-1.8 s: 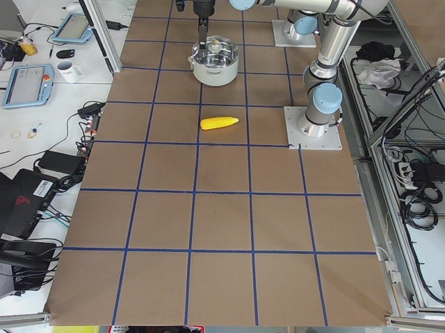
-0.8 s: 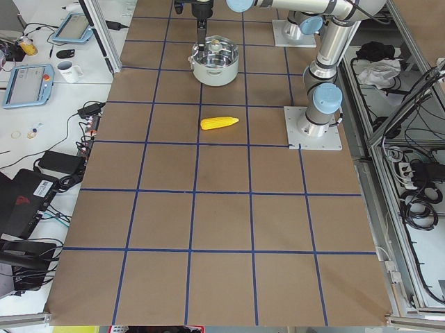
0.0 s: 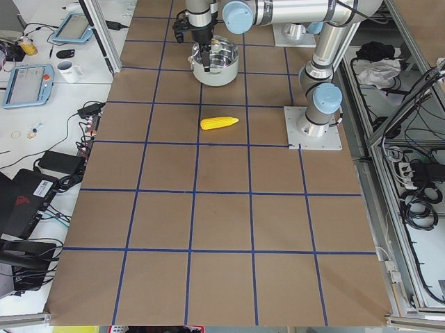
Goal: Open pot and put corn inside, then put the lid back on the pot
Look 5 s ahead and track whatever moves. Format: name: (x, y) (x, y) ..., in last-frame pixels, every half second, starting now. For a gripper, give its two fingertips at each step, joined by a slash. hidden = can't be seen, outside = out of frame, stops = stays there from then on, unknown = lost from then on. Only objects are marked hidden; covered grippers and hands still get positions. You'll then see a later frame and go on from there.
glass pot lid: (215, 51) (215, 51) (215, 51) (215, 51) (215, 49) (217, 31) (219, 14) (221, 0) stops
robot's left gripper: (209, 72)/(207, 58) (217, 76)/(214, 61) (222, 88)/(218, 74) (220, 95)/(217, 81) (217, 104)/(214, 90) (215, 112)/(212, 98) (216, 128)/(214, 114) (217, 132)/(215, 117) (216, 132)/(214, 118) (216, 131)/(214, 119) (216, 126)/(215, 118)
robot's right gripper: (210, 49)/(212, 38) (213, 49)/(215, 38) (214, 50)/(216, 40) (215, 49)/(216, 43) (214, 41)/(215, 35) (213, 19)/(214, 14) outside outside stops

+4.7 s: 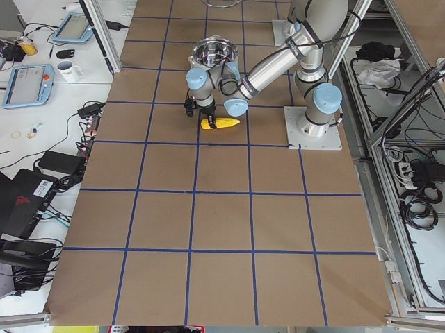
yellow corn cob: (220, 123) (223, 122) (224, 107) (222, 79) (221, 52) (218, 46) (214, 43) (213, 47) (212, 51) (212, 55) (213, 60)
robot's left gripper: (216, 129)/(214, 119) (218, 126)/(217, 120) (220, 117)/(220, 112) (211, 79)/(211, 75) (215, 53)/(216, 49) (212, 47)/(213, 43) (210, 44)/(210, 40) (209, 47)/(209, 43) (211, 53)/(211, 49) (206, 57)/(206, 48) (204, 53)/(205, 41)

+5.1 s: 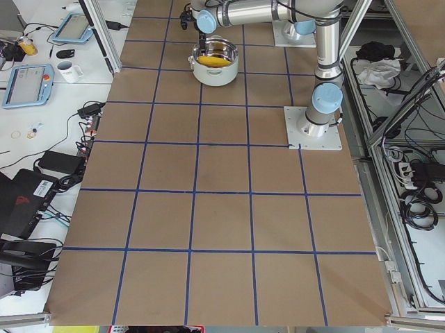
robot's right gripper: outside outside (214, 25)/(214, 19) (211, 44)/(212, 38) (212, 47)/(213, 41) (213, 48)/(214, 42) (213, 49)/(214, 43) (214, 49)/(215, 43) (215, 49)/(216, 43) (214, 49)/(215, 43) (213, 47)/(214, 38)

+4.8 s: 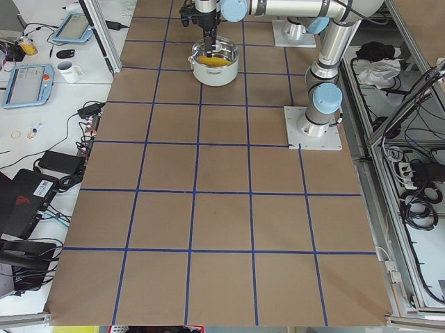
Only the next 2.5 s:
robot's right gripper: (214, 49)/(215, 41) (211, 31)/(212, 20) (214, 11)/(214, 1) outside outside outside

